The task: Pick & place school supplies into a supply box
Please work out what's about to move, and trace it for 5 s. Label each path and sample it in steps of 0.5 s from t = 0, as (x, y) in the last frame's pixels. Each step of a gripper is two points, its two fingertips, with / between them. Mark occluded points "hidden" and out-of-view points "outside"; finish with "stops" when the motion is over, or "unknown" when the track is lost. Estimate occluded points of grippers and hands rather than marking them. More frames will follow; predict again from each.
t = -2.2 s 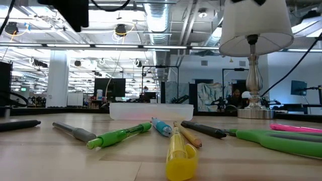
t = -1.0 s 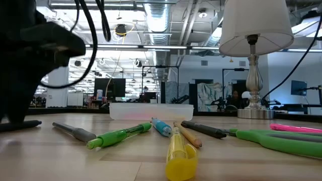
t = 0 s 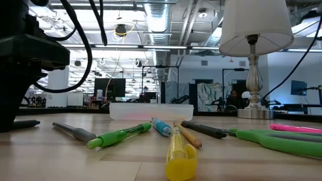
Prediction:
black marker pen: (8, 126) (9, 126) (14, 125) (14, 125) (14, 125) (14, 125) (39, 103) (72, 72) (117, 60) (152, 68) (148, 79)
robot's left gripper: outside/(2, 134) outside/(6, 133) (2, 131)/(5, 132) (1, 131)/(4, 132) outside/(5, 132) (0, 131)/(6, 133) (9, 123)/(11, 124) (57, 81)/(59, 81) (134, 58)/(135, 58) (158, 64)/(159, 64) (149, 84)/(150, 84)

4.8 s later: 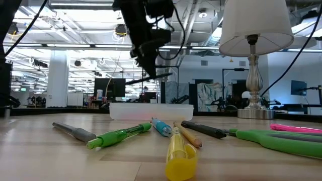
pink highlighter: (306, 130) (306, 130) (306, 130) (306, 130) (306, 130) (306, 130) (302, 129) (300, 129) (290, 129) stops
robot's left gripper: (153, 78)/(154, 78) (153, 85)/(155, 86) (153, 84)/(157, 81) (130, 42)/(128, 40) (95, 19)/(94, 13) (92, 17)/(93, 11) (92, 18)/(93, 11) (93, 17)/(94, 9) (89, 17)/(90, 8) stops
robot's right gripper: outside outside/(256, 2) (266, 7)/(268, 13) (277, 56)/(286, 61) (293, 93)/(305, 98) (287, 118)/(299, 121) (292, 132)/(304, 133) (288, 140)/(296, 140) (276, 137)/(278, 137) (276, 140)/(280, 139) (274, 139)/(278, 139)

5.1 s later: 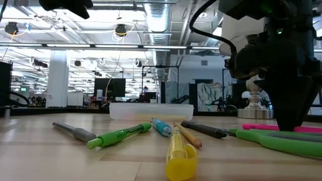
pink highlighter: (288, 129) (288, 129) (287, 129) (287, 129) (287, 129) (286, 129) (261, 117) (203, 85) (172, 71) (167, 79) (162, 87)
robot's left gripper: (89, 17)/(91, 8) (90, 17)/(93, 8) (90, 18)/(92, 9) (90, 18)/(92, 9) (90, 17)/(92, 9) (90, 17)/(92, 9) (88, 19)/(90, 11) (85, 22)/(87, 15) (83, 20)/(85, 13) stops
robot's right gripper: (274, 139)/(278, 139) (275, 139)/(279, 139) (276, 139)/(277, 139) (276, 139)/(277, 139) (275, 139)/(277, 139) (276, 139)/(277, 139) (248, 123)/(249, 123) (187, 81)/(188, 82) (167, 73)/(167, 73) (159, 71)/(160, 71) (157, 87)/(158, 87)

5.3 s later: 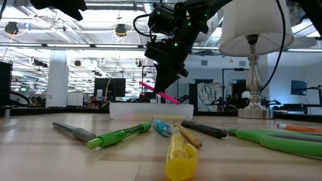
robot's left gripper: (82, 19)/(85, 11) (83, 19)/(86, 11) (59, 26)/(61, 18) outside outside outside outside outside outside outside outside
robot's right gripper: (156, 92)/(157, 93) (156, 92)/(160, 93) (163, 37)/(167, 41) (204, 13)/(207, 19) outside/(213, 7) outside/(209, 4) outside/(207, 3) outside/(205, 4) (194, 1)/(199, 9) stops

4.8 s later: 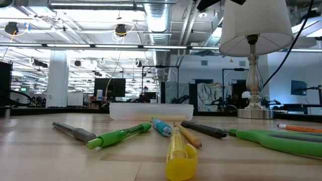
slim black pen: hidden hidden (4, 107) (58, 77) (126, 71) (145, 79) (146, 88) hidden hidden hidden hidden
robot's left gripper: outside outside outside (73, 73)/(74, 73) (137, 67)/(137, 67) (151, 83)/(152, 83) (151, 87)/(151, 87) (150, 87)/(152, 87) (148, 81)/(151, 78) (125, 61)/(122, 54) (96, 57)/(89, 50)
robot's right gripper: (194, 2)/(198, 10) (194, 2)/(198, 10) (195, 1)/(199, 9) outside/(205, 2) outside outside outside outside outside/(220, 1) (239, 25)/(246, 33) (315, 44)/outside

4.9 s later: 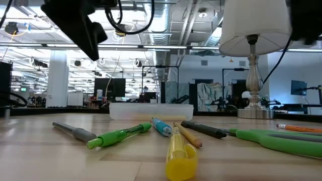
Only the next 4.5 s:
robot's left gripper: (98, 58)/(92, 52) (90, 52)/(83, 45) (88, 51)/(82, 43) (88, 50)/(82, 42) (89, 51)/(83, 43) (88, 51)/(83, 43) (91, 51)/(86, 43) (93, 51)/(89, 44) stops
robot's right gripper: (299, 42)/(311, 45) (316, 83)/outside outside outside outside outside outside outside outside outside

